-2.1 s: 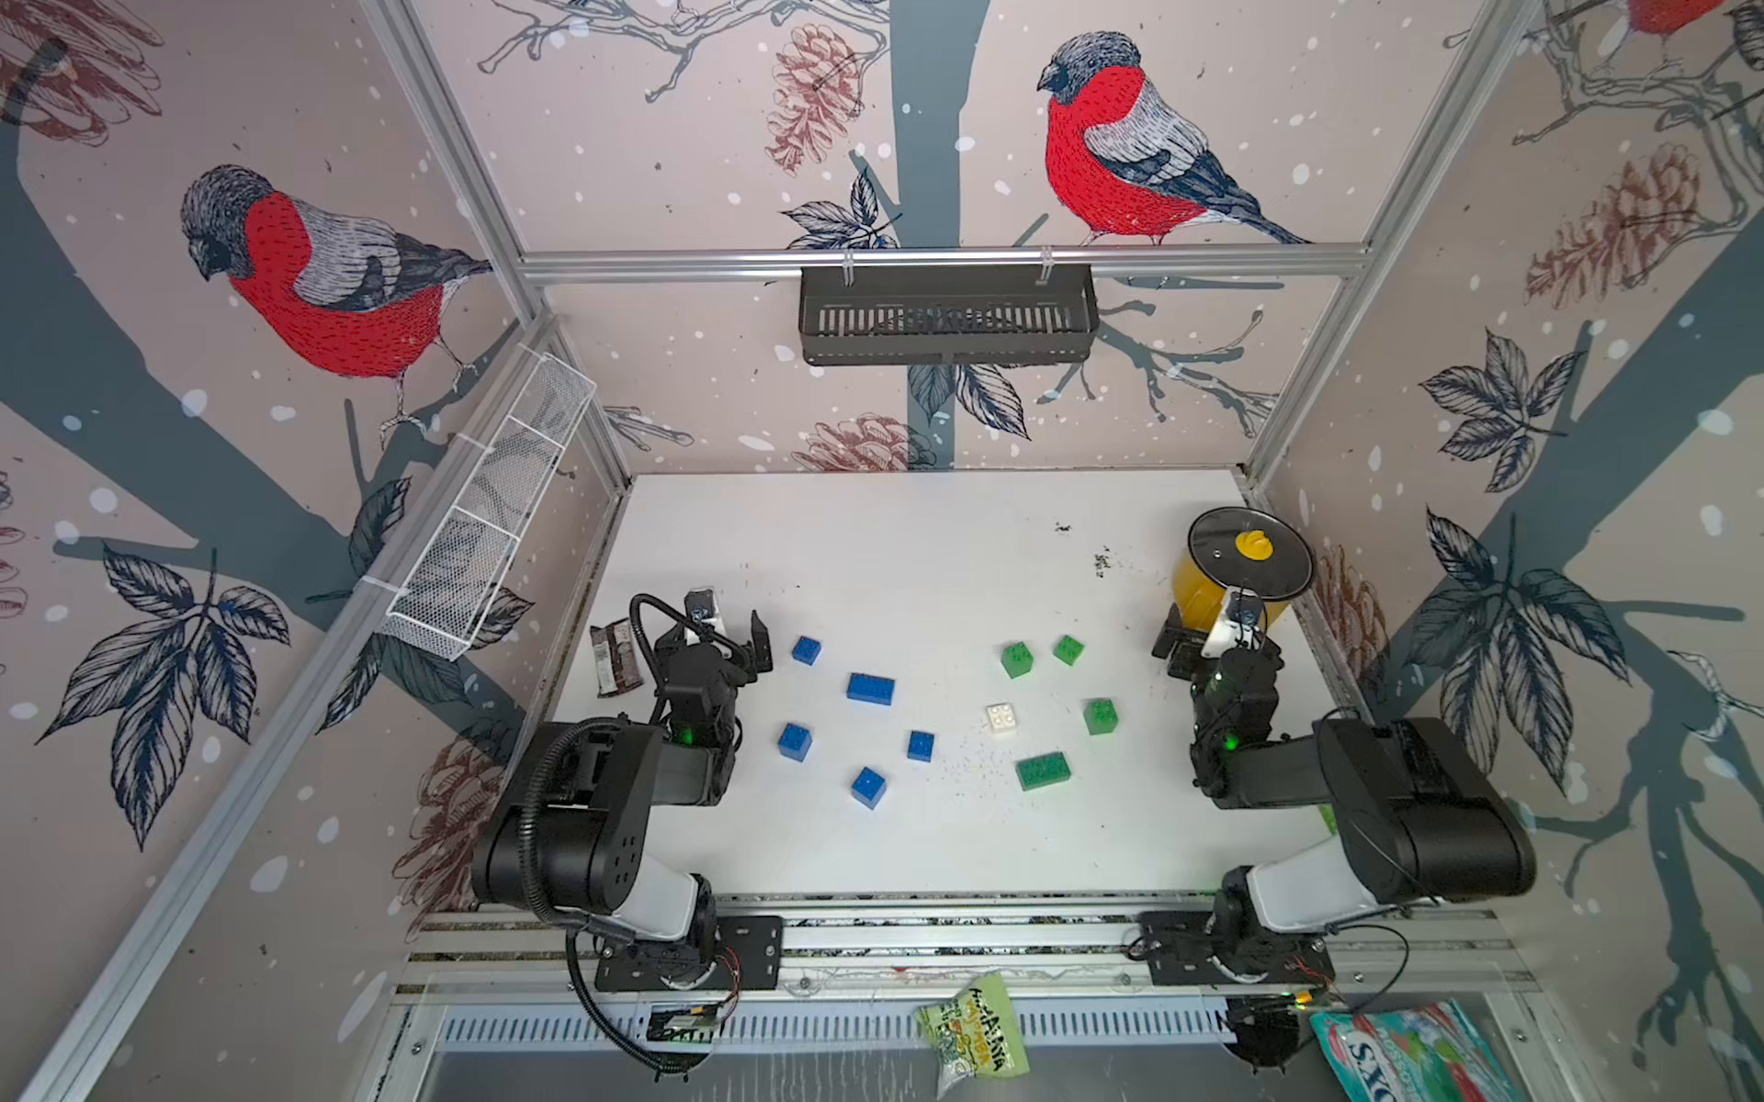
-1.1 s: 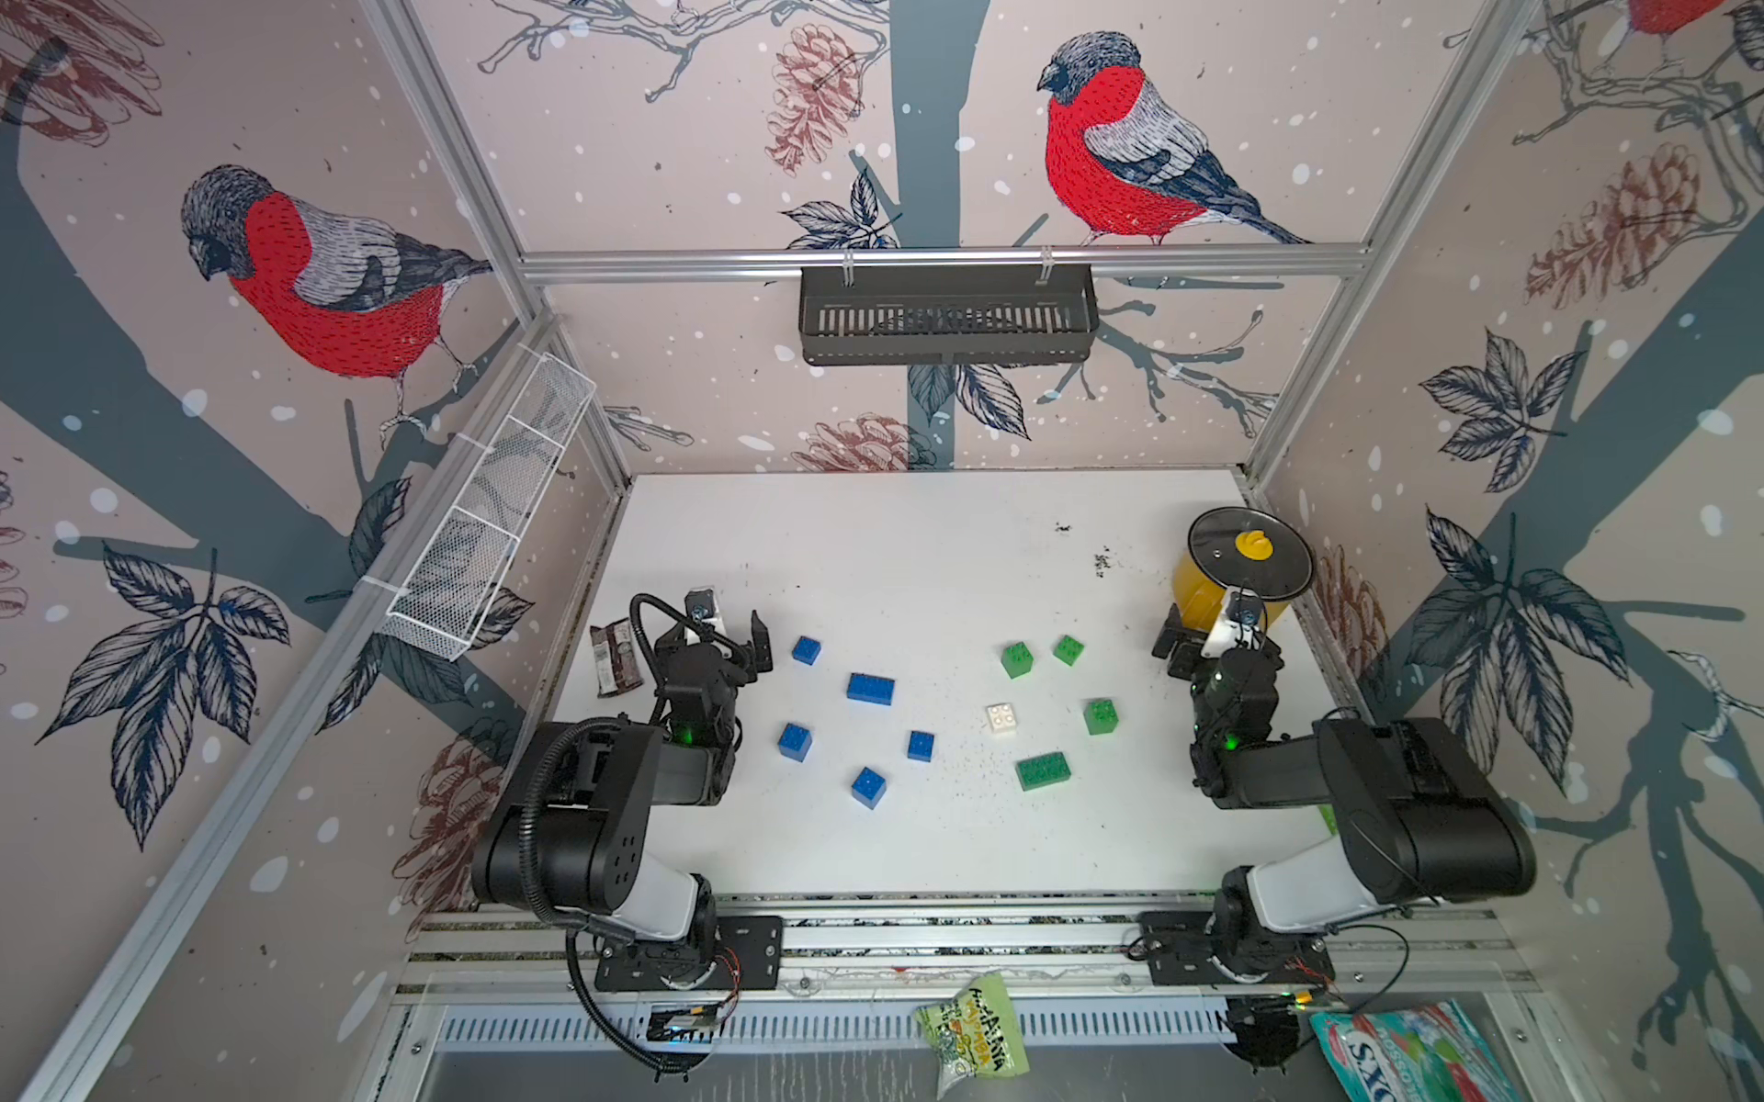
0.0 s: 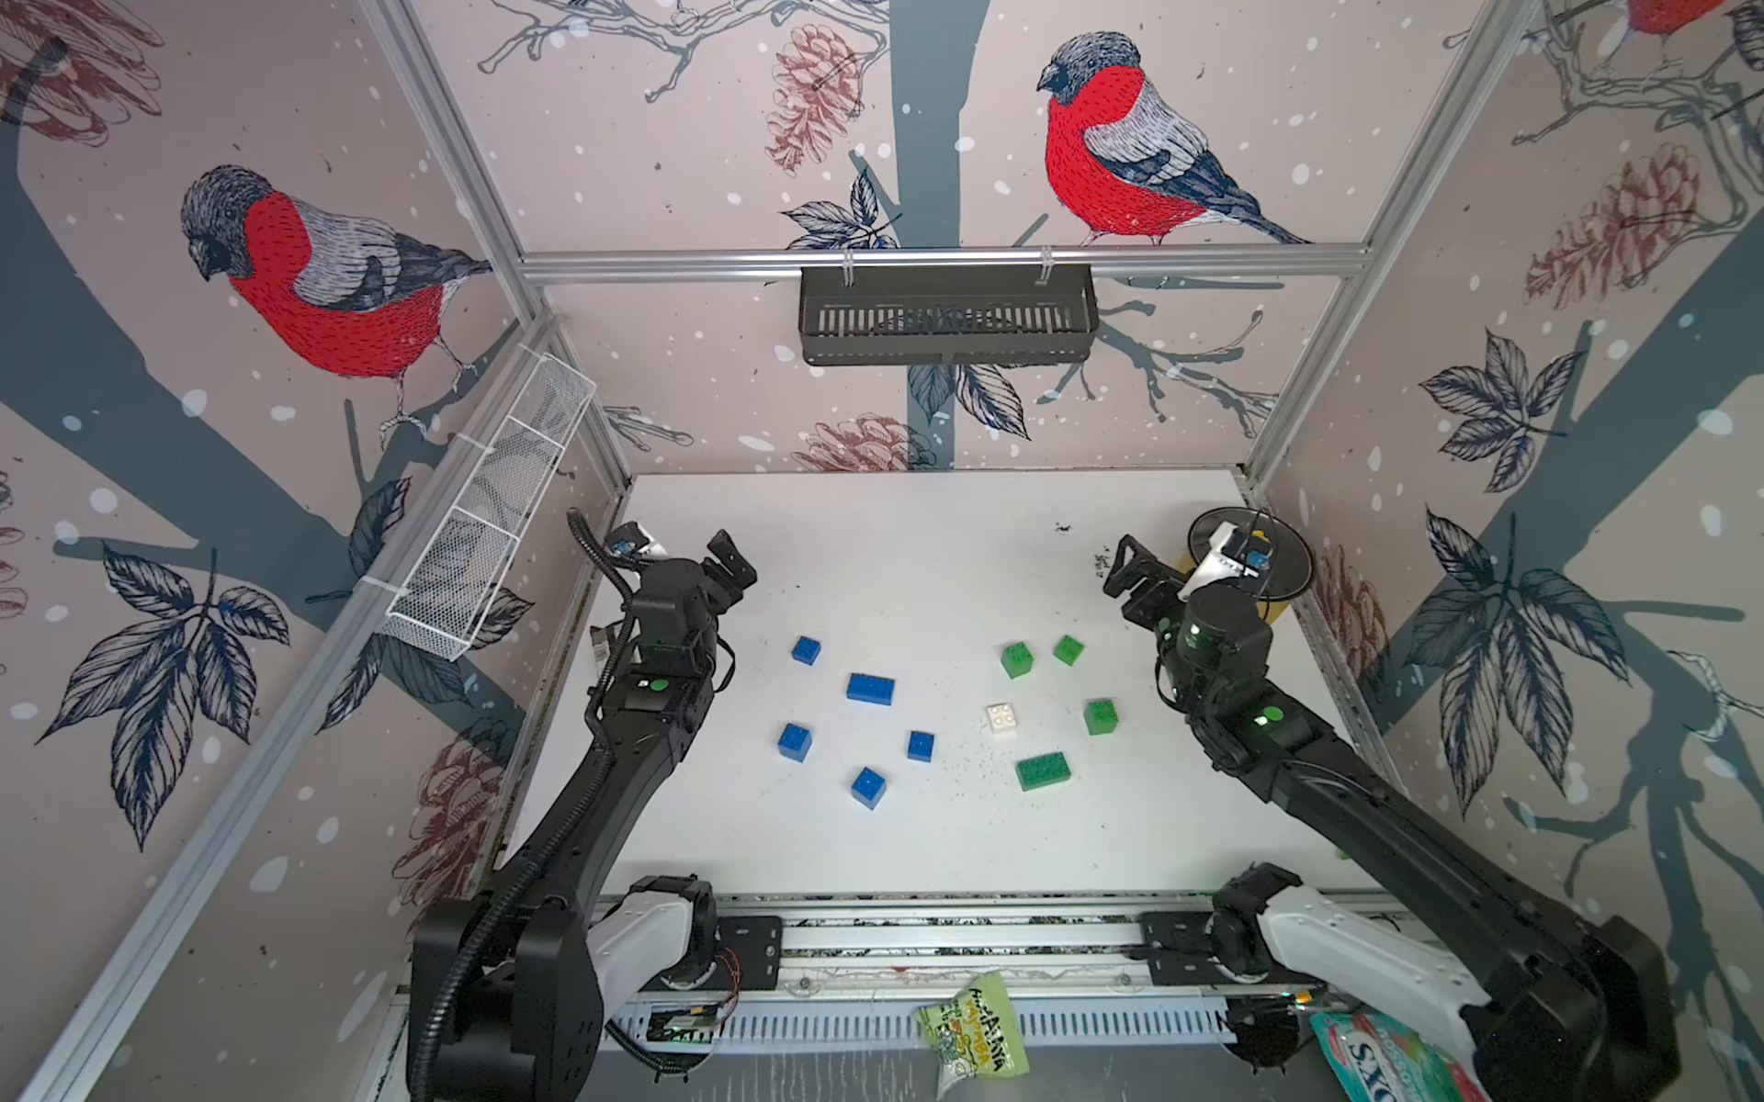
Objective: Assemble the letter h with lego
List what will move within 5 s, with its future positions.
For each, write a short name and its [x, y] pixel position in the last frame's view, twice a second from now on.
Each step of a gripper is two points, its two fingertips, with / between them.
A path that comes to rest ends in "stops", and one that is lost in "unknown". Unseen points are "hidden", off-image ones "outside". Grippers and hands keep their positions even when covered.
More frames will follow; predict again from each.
robot's left gripper: [666, 574]/[724, 534] [693, 627]/[748, 584] [722, 649]/[776, 610] [763, 668]/[819, 637] [767, 724]/[825, 700] [776, 747]/[826, 730] [780, 746]/[823, 732] [788, 749]/[830, 736] [785, 741]/[824, 731] stops
robot's right gripper: [1125, 540]/[1187, 571] [1029, 599]/[1097, 607] [999, 631]/[1066, 628] [982, 642]/[1047, 634] [954, 659]/[1020, 643] [955, 663]/[1022, 646] [949, 668]/[1016, 648] stops

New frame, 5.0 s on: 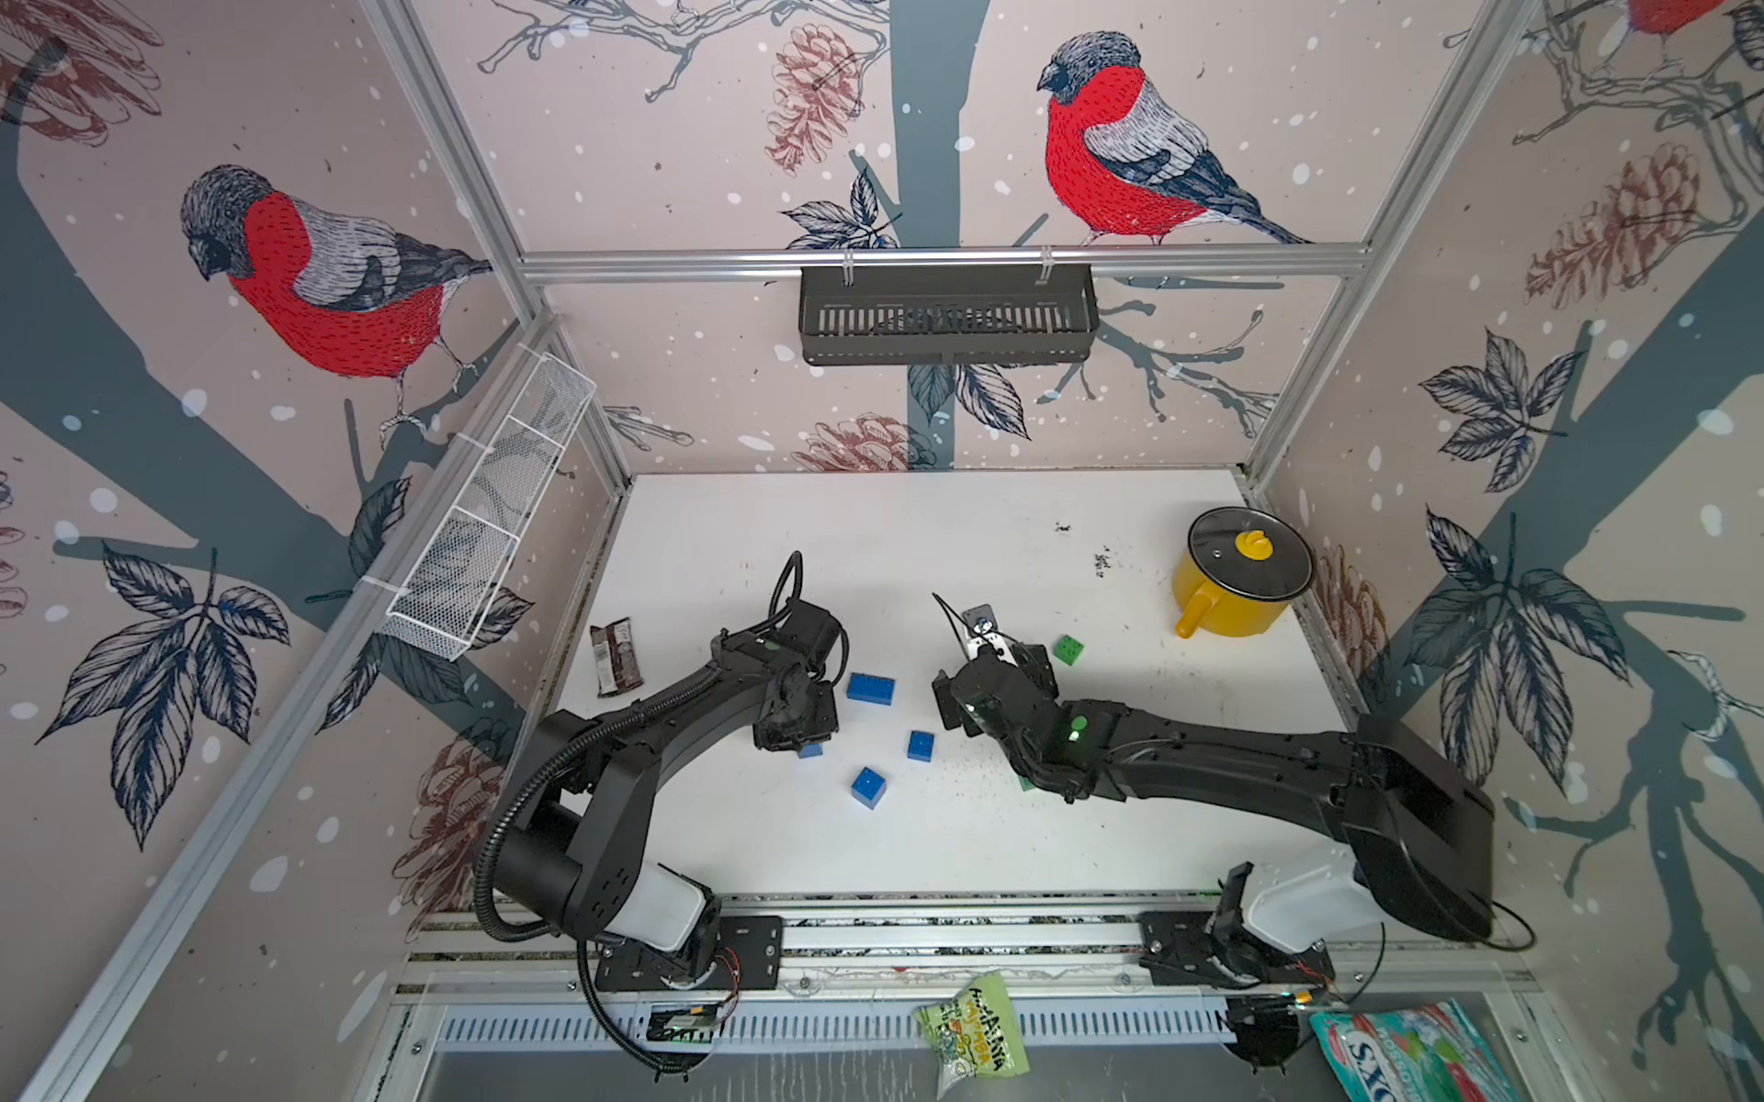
robot's left gripper: [797, 737]/[820, 732] [806, 721]/[830, 717] [811, 723]/[835, 721] [808, 714]/[845, 712] [762, 637]/[827, 629] [689, 656]/[764, 634] stops
robot's right gripper: [942, 674]/[1010, 650] [945, 671]/[1014, 648] [947, 670]/[1017, 648] [947, 671]/[1016, 649] [873, 762]/[926, 707] [844, 831]/[877, 765] [849, 809]/[875, 761] [855, 802]/[875, 765] [856, 801]/[874, 769] [857, 791]/[871, 769] [870, 712]/[890, 701]

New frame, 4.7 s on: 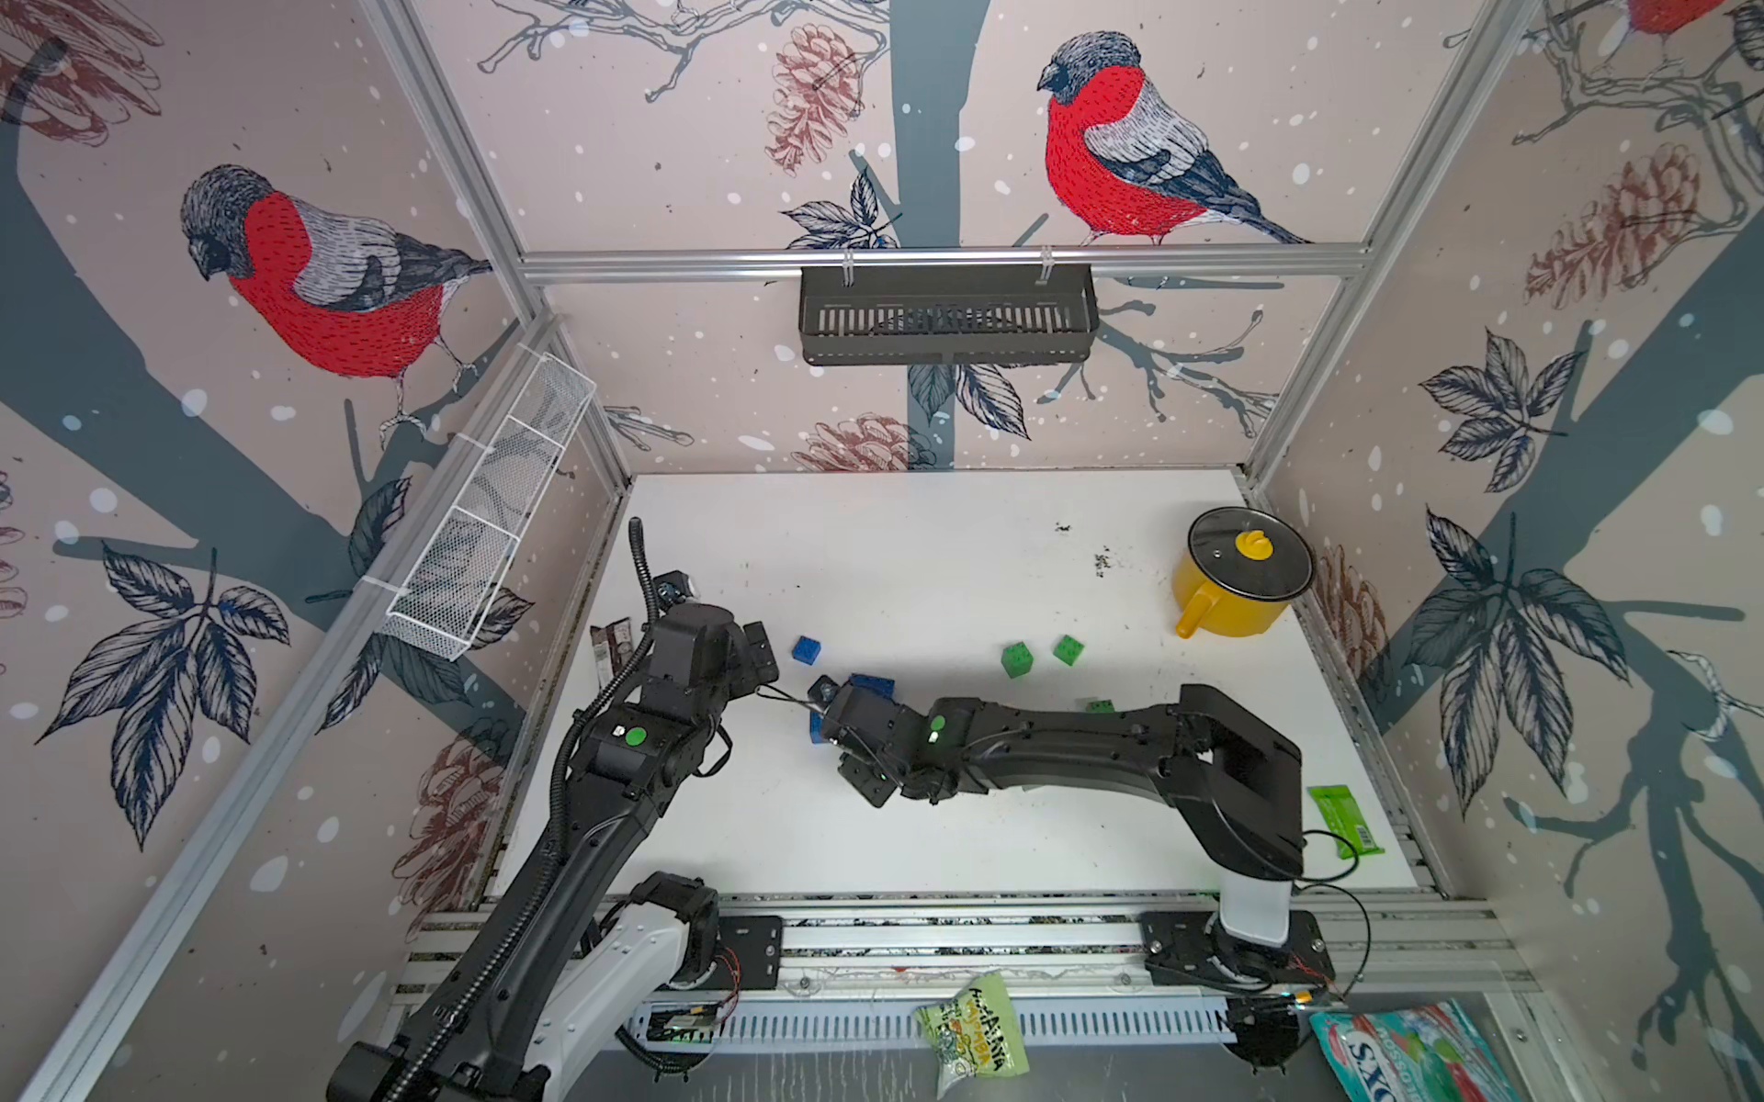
robot's left gripper: [682, 656]/[757, 633] [682, 657]/[757, 634] [683, 658]/[758, 634] [684, 658]/[759, 635] [686, 658]/[760, 636] [694, 660]/[767, 640] [771, 651]/[841, 647] [827, 667]/[893, 674] [839, 680]/[899, 688] stops
robot's right gripper: [854, 758]/[870, 740] [874, 713]/[895, 704] [878, 714]/[900, 709] [876, 722]/[900, 718] [864, 726]/[905, 718] [875, 693]/[945, 680] [977, 648]/[1045, 640] [990, 670]/[1055, 662] stops

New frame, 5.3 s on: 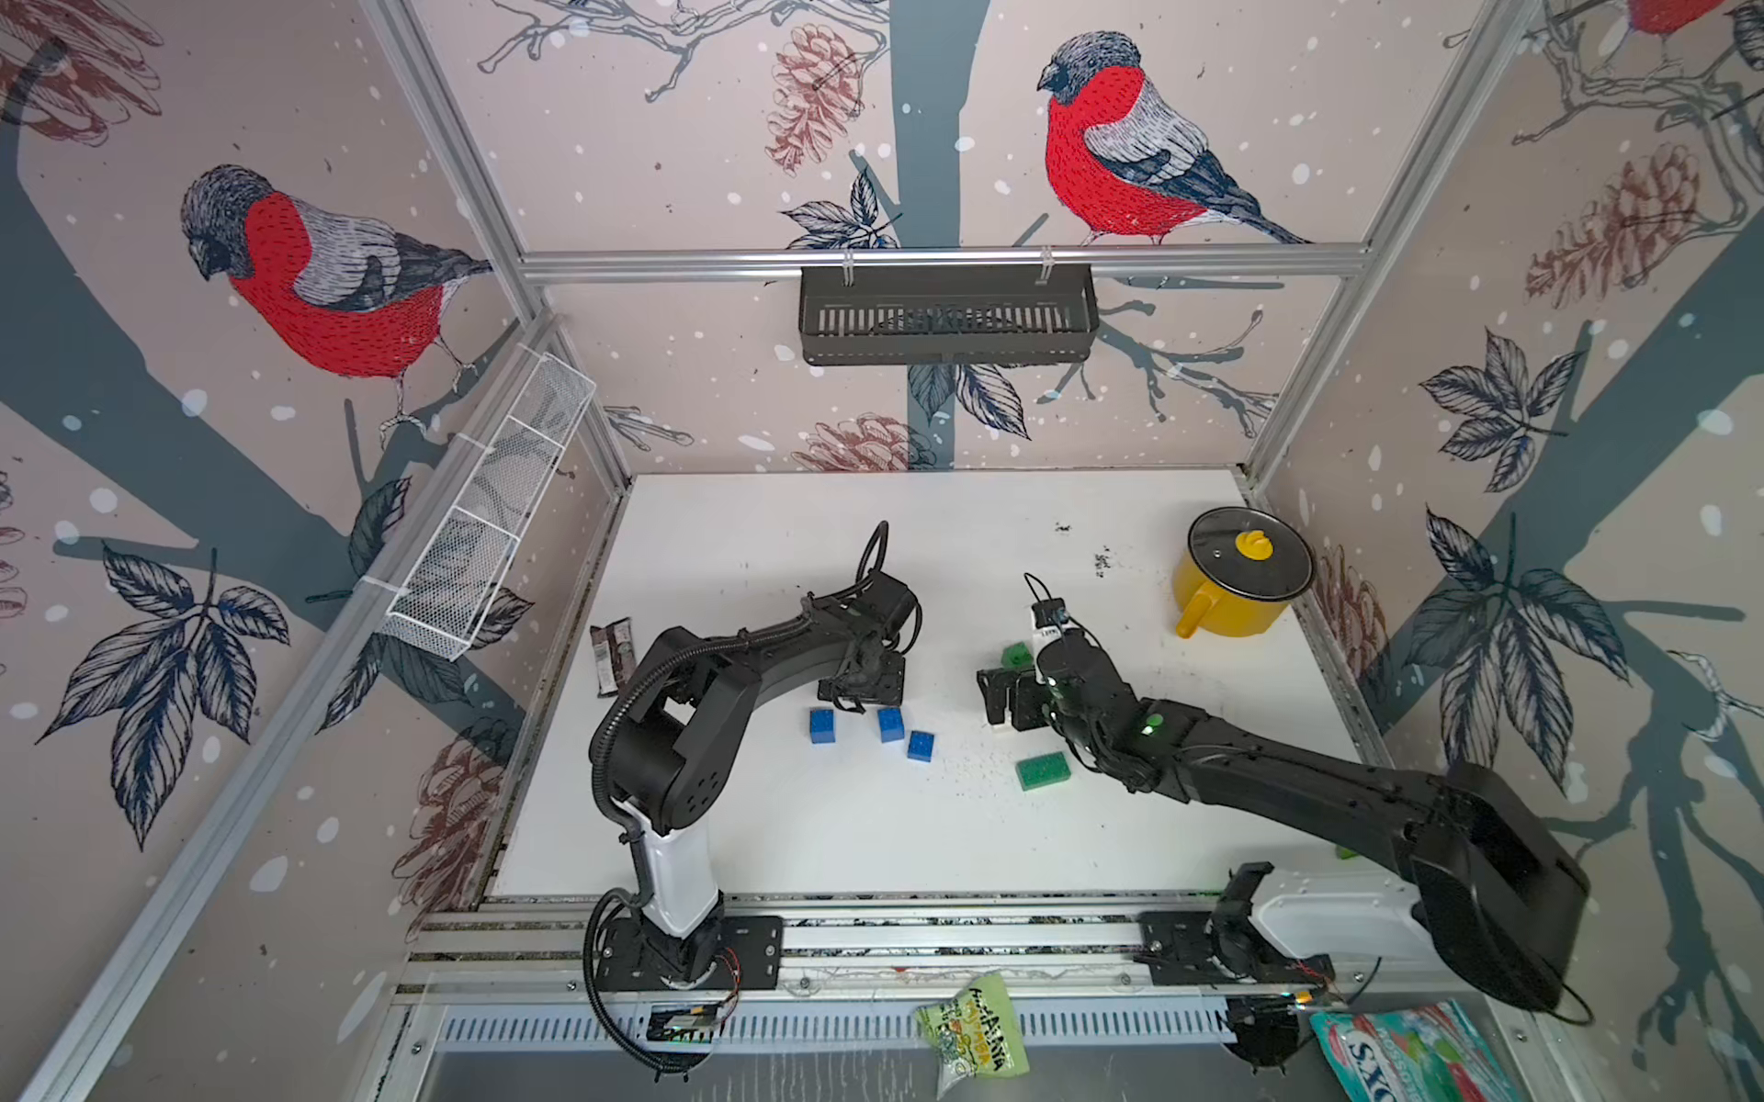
robot's left gripper: [844, 688]/[890, 691] [844, 687]/[888, 690] [844, 667]/[888, 668] [823, 691]/[870, 692] [813, 715]/[860, 715] stops

